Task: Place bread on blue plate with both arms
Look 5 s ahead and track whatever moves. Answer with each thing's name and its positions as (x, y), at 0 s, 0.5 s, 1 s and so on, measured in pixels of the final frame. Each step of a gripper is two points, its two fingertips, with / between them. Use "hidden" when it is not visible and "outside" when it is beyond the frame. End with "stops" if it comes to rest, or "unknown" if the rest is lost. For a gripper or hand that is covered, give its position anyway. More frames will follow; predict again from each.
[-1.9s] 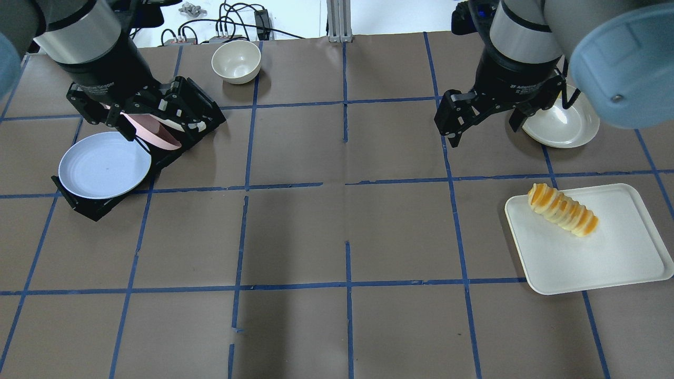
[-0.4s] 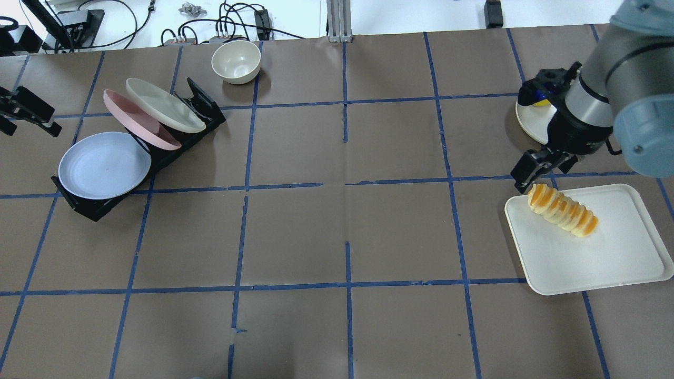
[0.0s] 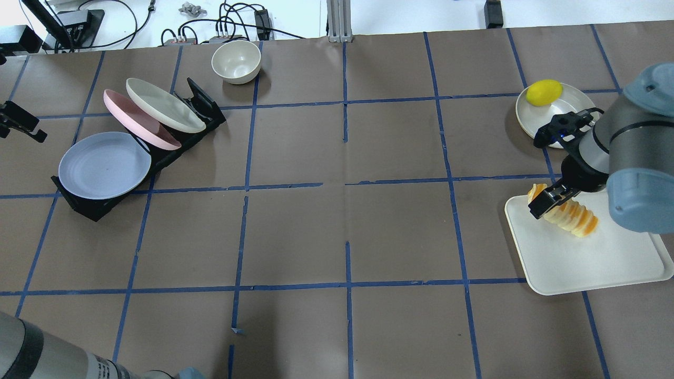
striped bread roll: (562, 210) (562, 210) (562, 210) (562, 211) (567, 204) (558, 176) (516, 165) (483, 168) (476, 172) (477, 186) (478, 189)
blue plate: (104, 165) (104, 165) (104, 165) (104, 165) (103, 163) (97, 159) (78, 159) (76, 158) (146, 169) (255, 170) (312, 175)
robot's left gripper: (8, 133)/(42, 137) (33, 141)/(59, 141) (61, 157)/(81, 152) (73, 166)/(88, 161) (77, 160)/(79, 159) (68, 150)/(69, 150) (46, 152)/(48, 152) (38, 143)/(40, 143) (103, 153)/(105, 153) (215, 155)/(218, 155) (277, 164)/(280, 164)
robot's right gripper: (536, 213)/(570, 193) (548, 218)/(579, 199) (550, 219)/(579, 199) (554, 223)/(580, 207) (567, 216)/(575, 211) (564, 180)/(569, 179) (523, 166)/(530, 165) (483, 175)/(490, 173) (478, 178)/(486, 177) (479, 192)/(487, 190) (480, 196)/(487, 194)

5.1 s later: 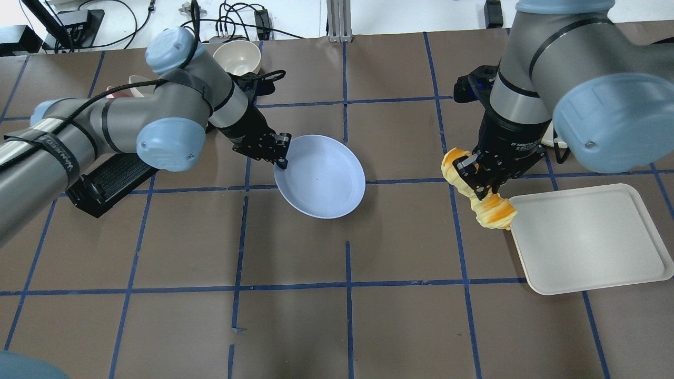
striped bread roll: (478, 189) (450, 171) (410, 158) (366, 164) (344, 169) stops
blue plate: (319, 176) (340, 184) (348, 186) stops
robot's left gripper: (283, 165)/(285, 165) (310, 173)/(313, 173) (292, 165)/(315, 162) (230, 156)/(269, 148) (186, 150)/(232, 145) (168, 145)/(219, 139) (160, 130)/(212, 124) (139, 124)/(192, 116) (131, 127)/(185, 120) stops
robot's right gripper: (480, 196)/(487, 194) (464, 181)/(471, 179) (406, 159)/(413, 157) (358, 155)/(364, 154) (336, 175)/(354, 172) (331, 158)/(368, 154) (391, 128)/(426, 124) (500, 125)/(547, 122) (503, 161)/(557, 161) (485, 170)/(539, 166) (486, 172)/(541, 168)

